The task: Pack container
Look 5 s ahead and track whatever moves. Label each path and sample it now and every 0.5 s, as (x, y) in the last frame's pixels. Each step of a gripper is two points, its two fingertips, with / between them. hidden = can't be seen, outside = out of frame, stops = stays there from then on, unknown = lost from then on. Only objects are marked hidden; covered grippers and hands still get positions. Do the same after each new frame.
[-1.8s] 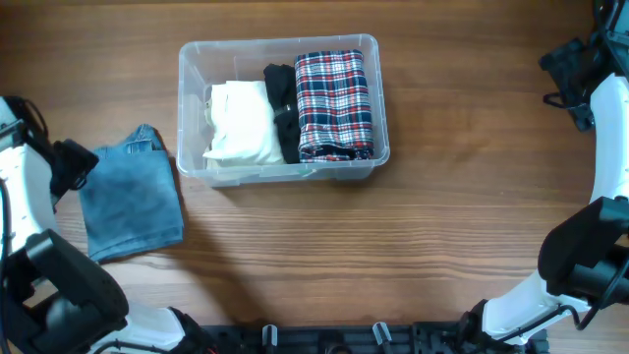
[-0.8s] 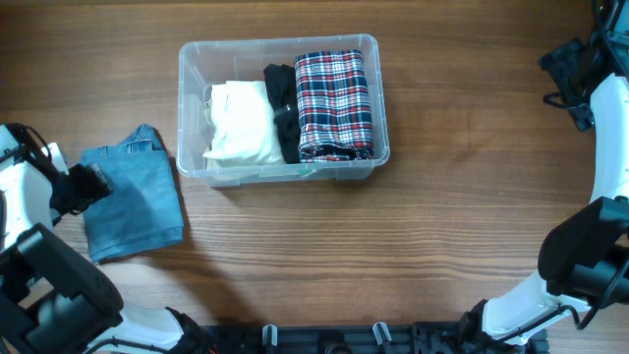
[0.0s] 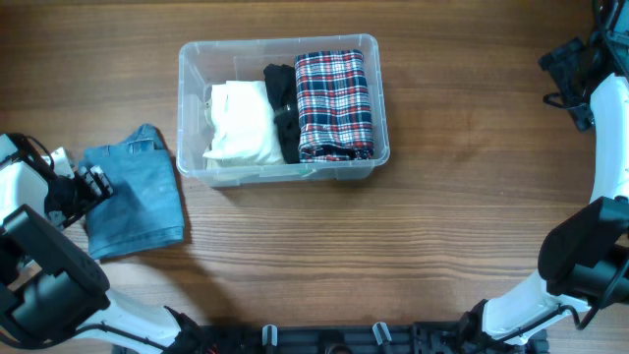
folded blue jeans: (133, 195) (136, 192) (118, 149) (91, 85) (155, 51) (233, 68) (250, 97) (247, 104) (242, 107) stops
robot's left gripper: (85, 213)/(118, 191) (103, 204)/(119, 192) (104, 190)/(105, 189) (30, 95)/(31, 93) (150, 42)/(151, 41) (225, 57)/(227, 56) (230, 93)/(234, 88) (218, 103)/(247, 71) (215, 64)/(243, 37) (236, 58)/(245, 50) (269, 70)/(277, 66)

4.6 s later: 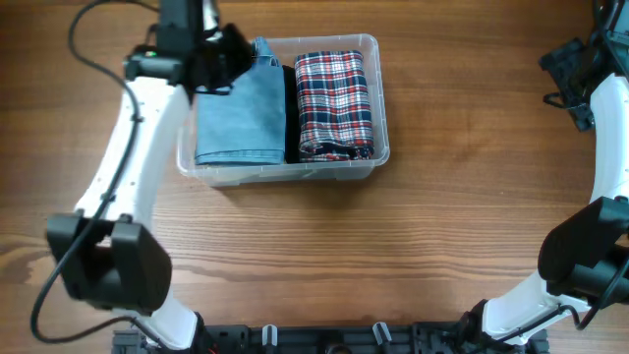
robot's left gripper: (247, 57)/(255, 51) (269, 70)/(277, 66) (266, 59)/(277, 55) (224, 81)/(274, 64) (220, 117)/(270, 100) (224, 133)/(275, 141) (190, 182)/(239, 190) (185, 187)/(235, 196) stops

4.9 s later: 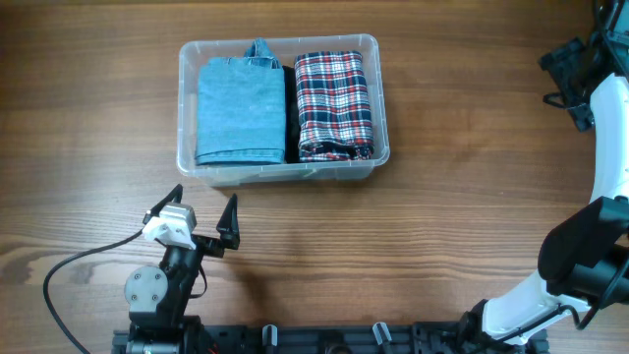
robot's right gripper: (556, 67)/(584, 110) (588, 32)/(618, 85) (627, 52)/outside (519, 130)/(555, 164) (477, 168)/(522, 182) (473, 175)/(521, 186) (467, 177)/(518, 184) (478, 169)/(533, 173) (464, 177)/(515, 182) stops

